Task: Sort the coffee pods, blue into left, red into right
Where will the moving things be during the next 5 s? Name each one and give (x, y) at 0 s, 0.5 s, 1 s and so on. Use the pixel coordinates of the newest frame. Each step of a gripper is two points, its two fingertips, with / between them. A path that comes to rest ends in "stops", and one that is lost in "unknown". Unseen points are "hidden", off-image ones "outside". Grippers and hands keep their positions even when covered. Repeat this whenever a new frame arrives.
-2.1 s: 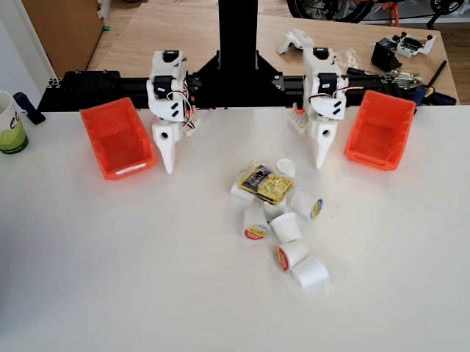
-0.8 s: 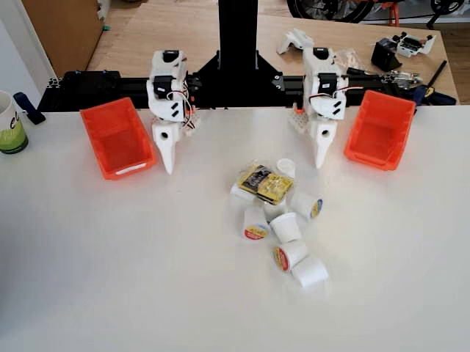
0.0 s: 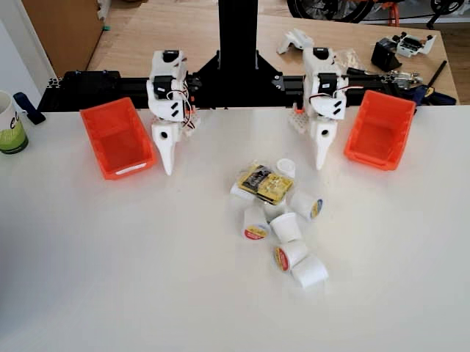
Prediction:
blue-lid coffee pod: (286, 171) (286, 171) (286, 171) (286, 171) (286, 171) (285, 171) (284, 171) (283, 171) (277, 152) (282, 117) (298, 123)
yellow and black packet: (265, 184) (265, 184) (265, 184) (265, 184) (265, 184) (265, 184) (265, 184) (265, 184) (256, 195) stops
left gripper: (169, 175)/(170, 172) (168, 163)/(170, 160) (171, 152)/(174, 147) (186, 164)/(193, 150) stops
right gripper: (319, 170)/(317, 166) (320, 157)/(318, 154) (317, 146)/(312, 140) (298, 161)/(281, 144) (295, 173)/(272, 153) (294, 176)/(274, 155) (293, 177)/(274, 158) (291, 178)/(276, 163) (286, 152)/(271, 136) (295, 117)/(272, 106) (311, 123)/(287, 111)

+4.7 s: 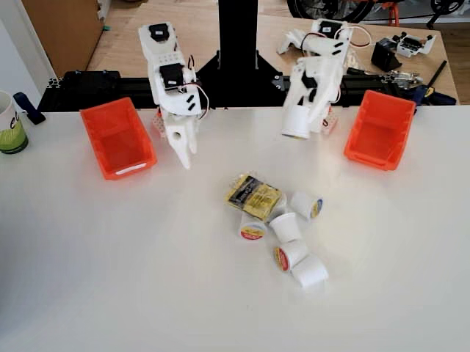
blue-lid coffee pod: (297, 122) (300, 123) (243, 124) (245, 130) (248, 136) (250, 138) (251, 132) (250, 128) stops
left gripper: (188, 169)/(195, 153) (185, 164)/(192, 147) (195, 141)/(206, 126) (204, 137)/(219, 121) (213, 134)/(231, 116) (222, 133)/(244, 113) (229, 134)/(255, 112) (234, 134)/(262, 110) (235, 136)/(262, 112) stops
right gripper: (309, 123)/(285, 111) (312, 123)/(289, 111) (255, 127)/(239, 109) (257, 133)/(242, 115) (258, 138)/(244, 122) (260, 139)/(247, 123) (259, 135)/(249, 118) (259, 132)/(250, 114) (258, 130)/(249, 113) stops

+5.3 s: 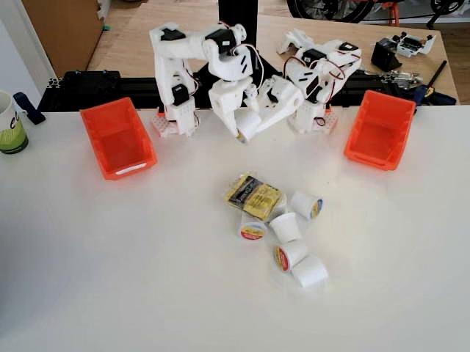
blue-lid coffee pod: (248, 127) (228, 136) (201, 136) (139, 131) (120, 121) (120, 129) (127, 155) stops
yellow and black packet: (254, 197) (254, 197) (254, 197) (254, 197) (254, 197) (254, 197) (254, 197) (254, 197) (254, 197) (254, 197) (266, 204)
left gripper: (237, 137)/(258, 113) (216, 143)/(240, 126) (187, 142)/(214, 126) (123, 135)/(153, 123) (105, 123)/(136, 118) (106, 120)/(137, 118) (114, 126)/(147, 123) (142, 134)/(173, 126) stops
right gripper: (256, 132)/(246, 112) (268, 123)/(248, 109) (288, 139)/(264, 131) (280, 150)/(256, 141) (271, 157)/(247, 148) (267, 164)/(244, 154) (269, 167)/(246, 155) (267, 182)/(249, 166) (255, 185)/(237, 167) (247, 191)/(230, 174) (246, 192)/(241, 185)

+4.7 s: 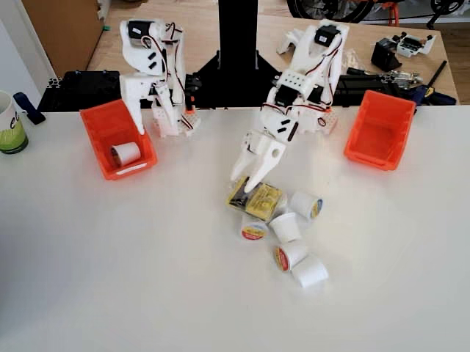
yellow and black packet: (255, 198) (270, 206) (267, 205) (266, 205) (267, 205) (281, 216) (272, 206) (264, 185) (265, 176) (264, 178) (267, 171)
red-lid coffee pod: (253, 224) (260, 230) (258, 230) (257, 230) (257, 230) (262, 235) (256, 234) stops
right gripper: (245, 191)/(231, 180) (247, 190)/(243, 184) (246, 176)/(237, 168) (250, 178)/(235, 165) (261, 200)/(238, 180) (266, 205)/(257, 195) (261, 187)/(258, 182) (258, 156)/(257, 152) (254, 136)/(253, 132) (265, 171)/(263, 166) (274, 185)/(272, 180)

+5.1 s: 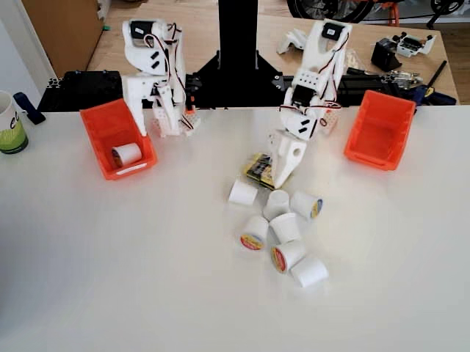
yellow and black packet: (267, 170) (266, 159) (264, 143) (267, 135) (264, 128) stops
red-lid coffee pod: (243, 193) (248, 183) (243, 191) (247, 184) (245, 187) (245, 186) (244, 188) (244, 189) (240, 193) (231, 180) (244, 156)
left gripper: (144, 136)/(175, 127) (145, 136)/(176, 127) (146, 136)/(177, 126) (148, 133)/(179, 123) (149, 132)/(180, 123) (159, 135)/(185, 124) (172, 147)/(187, 139) (175, 150)/(191, 134) (176, 155)/(196, 134) (177, 161)/(201, 139) (179, 165)/(207, 144)
right gripper: (276, 188)/(274, 183) (270, 185)/(269, 180) (261, 155)/(260, 151) (270, 141)/(269, 137) (262, 132)/(261, 129) (245, 121)/(245, 117) (257, 156)/(254, 143) (249, 186)/(249, 170) (236, 200)/(241, 182) (231, 191)/(228, 169) (253, 168)/(235, 144)

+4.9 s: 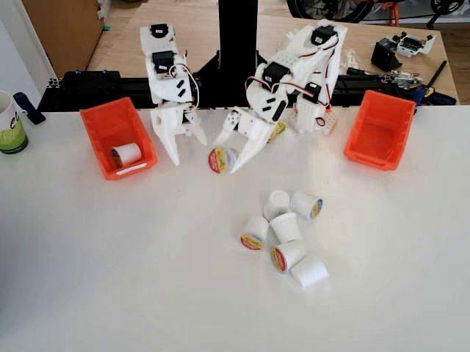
red-lid coffee pod: (222, 160) (328, 142) (368, 120) (374, 130) stops
white coffee pod: (278, 205) (278, 205) (278, 205) (278, 205) (278, 205) (278, 205) (278, 205) (278, 205) (277, 206) (280, 208) (287, 210)
left gripper: (178, 165)/(206, 144) (184, 164)/(211, 143) (188, 165)/(211, 143) (195, 171)/(216, 148) (198, 174)/(219, 149) (200, 174)/(223, 149) stops
right gripper: (231, 173)/(214, 147) (342, 149)/(319, 132) (383, 123)/(359, 114) (394, 111)/(360, 110) (356, 134)/(326, 128) (313, 165)/(291, 150) (288, 192)/(272, 169) (287, 206)/(270, 180) (284, 212)/(269, 189) (279, 214)/(266, 196) (289, 215)/(272, 197)

